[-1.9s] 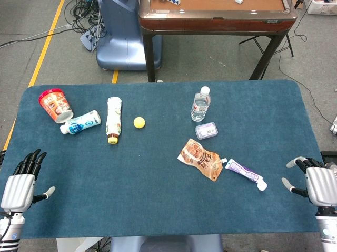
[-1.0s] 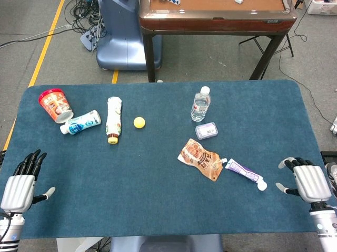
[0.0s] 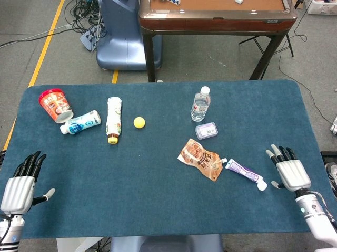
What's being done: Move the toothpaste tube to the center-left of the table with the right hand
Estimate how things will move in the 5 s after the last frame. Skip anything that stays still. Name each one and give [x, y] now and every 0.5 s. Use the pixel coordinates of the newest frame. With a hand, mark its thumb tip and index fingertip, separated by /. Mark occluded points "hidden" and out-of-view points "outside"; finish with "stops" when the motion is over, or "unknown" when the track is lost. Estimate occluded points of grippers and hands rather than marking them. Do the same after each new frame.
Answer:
purple and white toothpaste tube: [245, 173] [242, 172] [235, 167] [231, 163] [232, 162] [233, 162] [234, 163] stops
left robot hand: [54, 190]/[45, 155] [53, 190]/[45, 155] [53, 191]/[44, 156] [51, 190]/[42, 155] [51, 191]/[42, 155] [51, 191]/[42, 155] [52, 190]/[42, 155] [52, 191]/[43, 155] [50, 192]/[39, 156] [48, 192]/[37, 157] [47, 193]/[35, 158]
right robot hand: [272, 182]/[266, 151] [262, 185]/[254, 153] [249, 185]/[238, 153] [224, 178]/[217, 148] [232, 176]/[225, 143] [235, 173]/[226, 143] [239, 176]/[229, 146] [241, 177]/[233, 152] [237, 171]/[233, 155] [233, 170]/[228, 156] [231, 169]/[227, 158]

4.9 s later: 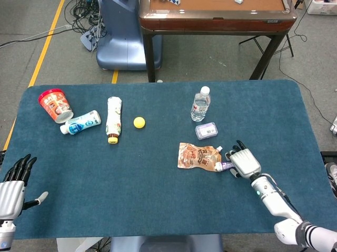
purple and white toothpaste tube: [235, 164] [235, 164] [233, 161] [213, 164] [189, 163] [174, 163] [169, 165] [165, 167] [164, 165] [162, 162] [162, 161]
left robot hand: [47, 193]/[36, 158] [46, 193]/[34, 158] [53, 187]/[45, 152] [74, 177]/[81, 143] [101, 172]/[118, 153] [119, 177]/[140, 162] [125, 180]/[146, 166] [129, 183]/[150, 169] [123, 185]/[143, 169] [118, 180]/[136, 163] [105, 171]/[117, 148]
right robot hand: [231, 169]/[227, 158] [230, 167]/[228, 159] [229, 165]/[225, 156] [207, 169]/[207, 157] [188, 166]/[181, 159] [174, 166]/[167, 159] [169, 168]/[162, 161] [165, 169]/[158, 161] [165, 167]/[158, 159] [164, 164]/[157, 156] [163, 164]/[158, 155]

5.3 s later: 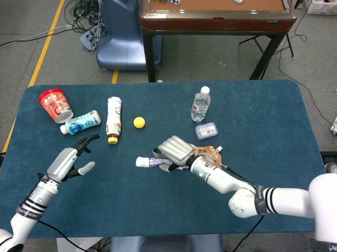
purple and white toothpaste tube: [159, 163] [145, 174] [131, 176] [120, 179] [116, 179] [115, 177] [116, 177] [121, 177] [142, 175] [142, 177] [142, 178]
left robot hand: [94, 163]/[99, 136] [87, 160]/[98, 128] [100, 162]/[112, 129] [110, 166]/[123, 132] [112, 166]/[126, 132] [113, 166]/[127, 132] [113, 166]/[127, 132] [110, 166]/[124, 132] [100, 165]/[110, 131] [99, 167]/[107, 132] [90, 165]/[88, 129]
right robot hand: [160, 166]/[156, 157] [145, 177]/[143, 168] [132, 180]/[131, 171] [120, 182]/[119, 172] [115, 181]/[116, 172] [114, 180]/[116, 171] [114, 180]/[116, 171] [119, 179]/[120, 171] [141, 177]/[137, 169] [148, 180]/[135, 163] [177, 161]/[165, 136]

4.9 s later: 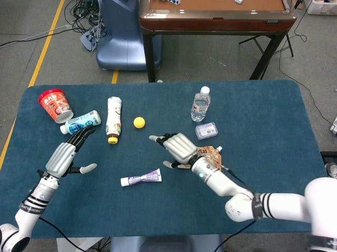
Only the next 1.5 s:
left robot hand: [96, 165]/[95, 130] [68, 168]/[60, 131] [50, 182]/[38, 146] [50, 192]/[39, 155]
right robot hand: [164, 163]/[150, 137] [228, 157]/[223, 135] [268, 168]/[270, 149] [274, 176]/[275, 156]

